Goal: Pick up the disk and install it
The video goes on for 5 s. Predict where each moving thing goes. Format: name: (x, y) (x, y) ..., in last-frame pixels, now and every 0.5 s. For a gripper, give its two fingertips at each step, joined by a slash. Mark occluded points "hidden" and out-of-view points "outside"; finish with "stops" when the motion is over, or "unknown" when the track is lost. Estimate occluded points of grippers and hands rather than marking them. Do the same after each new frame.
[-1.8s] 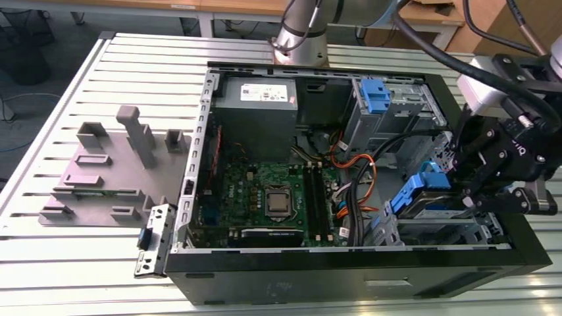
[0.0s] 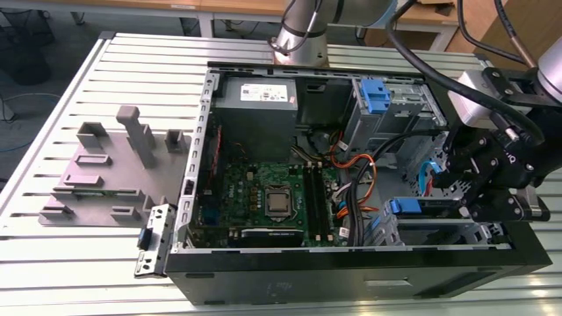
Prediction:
gripper: (443, 189)/(452, 213) (442, 187)/(453, 214) (441, 189)/(451, 216) (441, 189)/(451, 216) (442, 188)/(452, 215) (443, 187)/(453, 214) (443, 187)/(453, 214) (443, 187)/(453, 214) (445, 184)/(456, 212) (448, 180)/(459, 208) (449, 178)/(459, 206)

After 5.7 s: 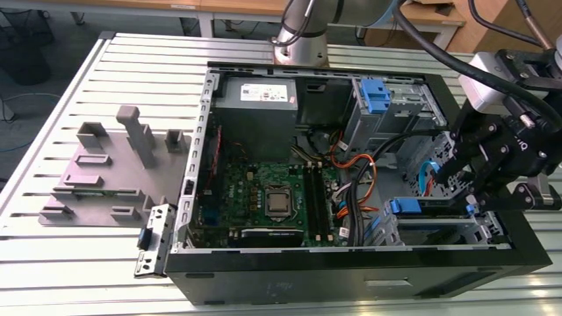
gripper: (449, 174)/(459, 202) (448, 173)/(458, 200) (447, 171)/(458, 199) (447, 170)/(458, 198) (445, 166)/(456, 193) (443, 164)/(454, 191) (441, 166)/(451, 192) (440, 168)/(451, 194) (442, 169)/(452, 195) stops

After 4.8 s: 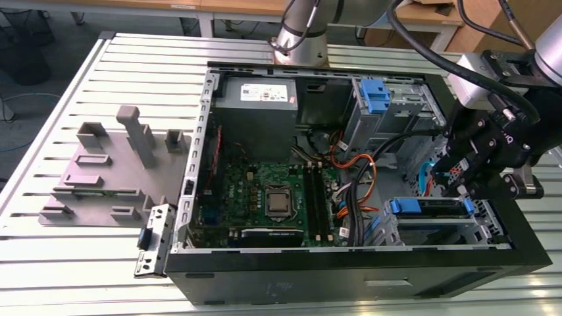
gripper: (442, 170)/(452, 195) (444, 176)/(449, 189) (446, 181)/(447, 185) (446, 181)/(447, 185) (446, 181)/(447, 185) (446, 181)/(447, 185) (445, 185)/(446, 189) (443, 189)/(445, 193) (442, 187)/(443, 191) (443, 191)/(445, 195) (443, 193)/(445, 197)

